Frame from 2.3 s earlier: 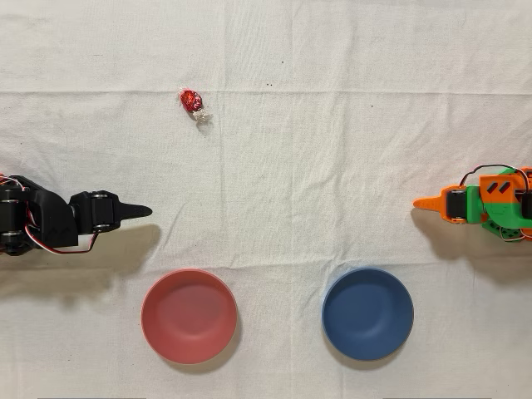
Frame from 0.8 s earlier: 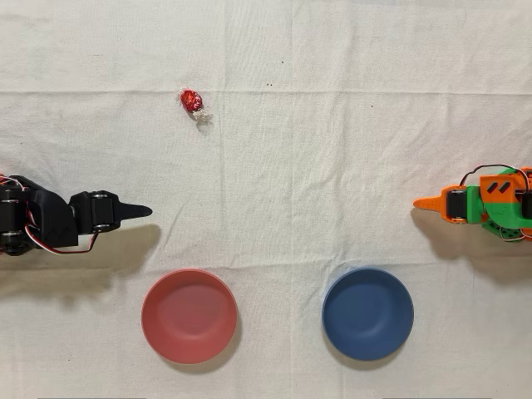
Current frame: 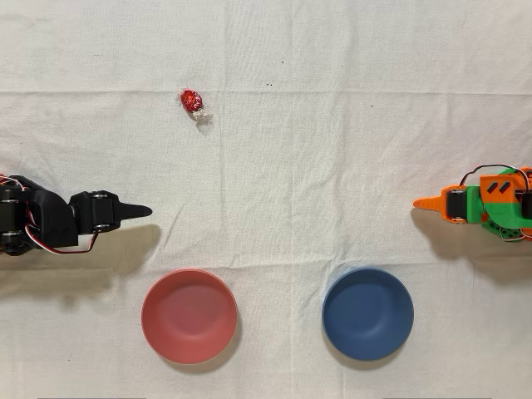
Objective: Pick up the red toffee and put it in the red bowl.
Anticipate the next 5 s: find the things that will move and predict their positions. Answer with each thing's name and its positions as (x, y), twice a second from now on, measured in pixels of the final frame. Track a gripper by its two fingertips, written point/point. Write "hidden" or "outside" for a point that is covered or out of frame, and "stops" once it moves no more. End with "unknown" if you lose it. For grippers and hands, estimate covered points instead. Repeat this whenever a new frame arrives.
gripper: (148, 212)/(148, 212) (148, 212)/(149, 212) (149, 212)/(149, 212) (147, 209)/(147, 209) (154, 175)/(154, 175) (162, 133)/(162, 133) (157, 92)/(157, 92) (170, 81)/(179, 65) (170, 92)/(183, 66) (171, 101)/(184, 74) (182, 104)/(194, 78)

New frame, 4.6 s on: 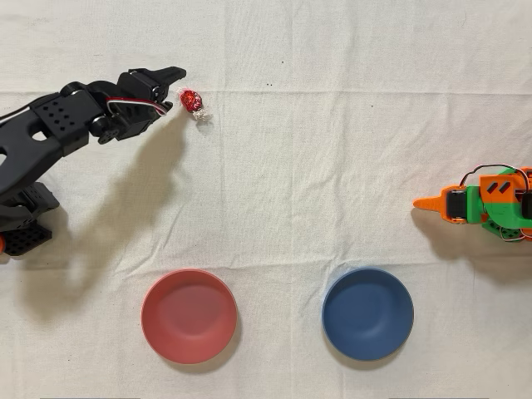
red wrapped toffee: (193, 104) (193, 104) (193, 104) (193, 104) (185, 108) stops
gripper: (173, 101)/(185, 75) (184, 107)/(196, 81) (190, 115)/(203, 90) (192, 115)/(204, 90) (193, 114)/(197, 106) (193, 114)/(201, 97) (188, 125)/(199, 103) (180, 132)/(193, 109) (170, 124)/(182, 101) (165, 107)/(176, 81) (172, 108)/(183, 82)

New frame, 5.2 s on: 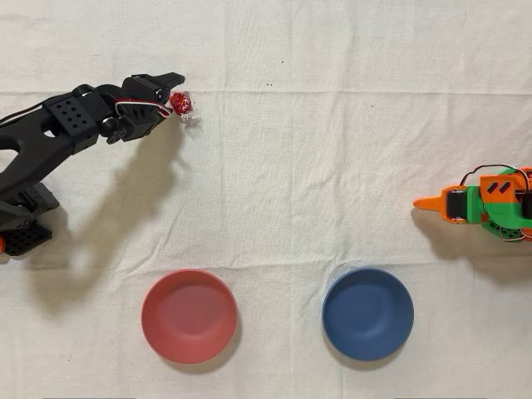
red wrapped toffee: (182, 106) (190, 104) (190, 106) (190, 108) (192, 116) (199, 158) (202, 235) (204, 279) (207, 292) (197, 300) (189, 304)
gripper: (174, 107)/(185, 81) (182, 113)/(191, 90) (183, 111)/(187, 99) (182, 112)/(186, 102) (185, 117)/(189, 108) (189, 149)/(194, 141) (198, 228)/(204, 222) (188, 296)/(196, 291) (187, 311)/(195, 307) (186, 314)/(211, 303) (183, 312)/(199, 306)

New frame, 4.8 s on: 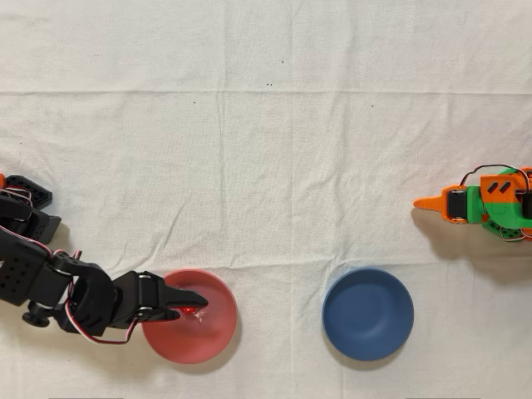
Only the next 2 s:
gripper: (182, 315)/(206, 305) (175, 275)/(176, 275) (152, 214)/(152, 214) (154, 213)/(154, 213) (150, 211)/(150, 211)

